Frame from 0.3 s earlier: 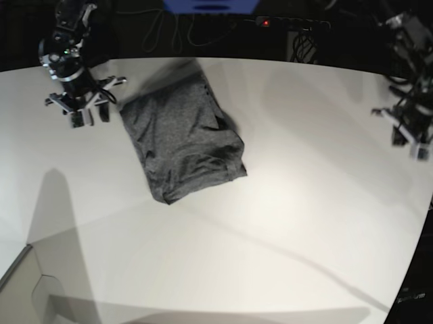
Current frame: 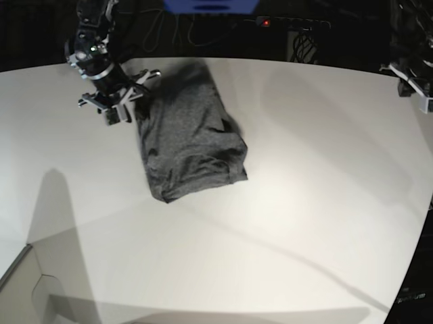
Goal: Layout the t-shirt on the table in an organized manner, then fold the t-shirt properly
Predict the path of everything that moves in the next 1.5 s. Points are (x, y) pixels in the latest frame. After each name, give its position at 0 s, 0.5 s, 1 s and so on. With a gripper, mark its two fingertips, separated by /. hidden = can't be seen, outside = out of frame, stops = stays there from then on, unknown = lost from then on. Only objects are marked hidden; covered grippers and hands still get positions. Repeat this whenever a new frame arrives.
robot's left gripper: (400, 93)/(400, 93) (403, 79)/(403, 79) (367, 20)/(367, 20) (334, 2)/(334, 2)
robot's right gripper: (147, 111)/(134, 116) (153, 103)/(140, 108) (56, 92)/(43, 92) (47, 27)/(47, 27)

